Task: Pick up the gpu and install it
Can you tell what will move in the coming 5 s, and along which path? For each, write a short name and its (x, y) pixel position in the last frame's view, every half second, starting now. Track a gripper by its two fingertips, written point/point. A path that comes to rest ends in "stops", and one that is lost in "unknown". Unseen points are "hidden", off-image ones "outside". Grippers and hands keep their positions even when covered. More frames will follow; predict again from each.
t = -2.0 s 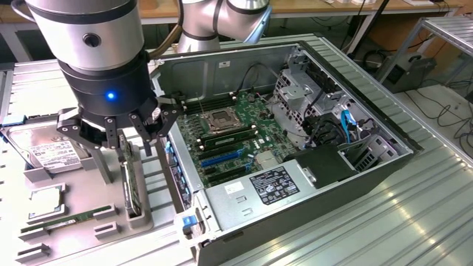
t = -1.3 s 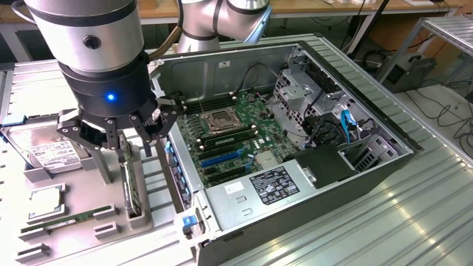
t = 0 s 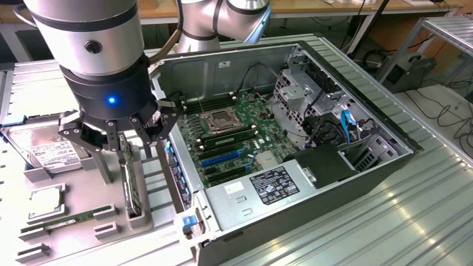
gripper: (148, 154)/(125, 159) (148, 154)/(125, 159) (148, 155)/(126, 160) (148, 156)/(125, 161) (147, 157)/(124, 162) (146, 157)/(123, 162) (145, 157)/(122, 162) (143, 156)/(121, 161) (142, 157)/(119, 161) (140, 157)/(117, 162) (138, 157)/(115, 162)

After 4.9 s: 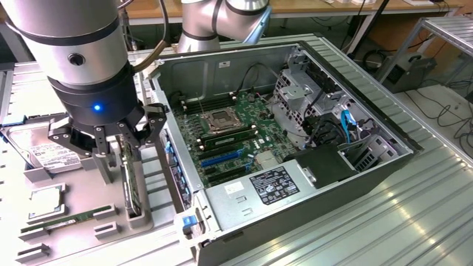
gripper: (138, 157)/(115, 162) (136, 157)/(114, 162) (135, 158)/(112, 162) (133, 158)/(111, 163) (132, 159)/(109, 164) (129, 160)/(106, 164) (125, 161)/(102, 166) (121, 161)/(98, 166) stops

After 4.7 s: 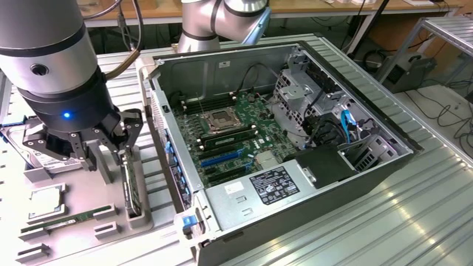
gripper: (118, 161)/(96, 166) (121, 161)/(98, 165) (125, 160)/(102, 165) (131, 158)/(109, 163) (138, 157)/(117, 161) (140, 157)/(119, 162) (140, 158)/(119, 163) stops

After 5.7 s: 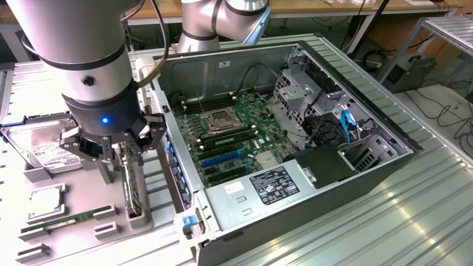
gripper: (140, 162)/(119, 166) (141, 163)/(120, 168) (139, 171)/(119, 175) (136, 171)/(118, 175) (135, 172)/(120, 175) stops

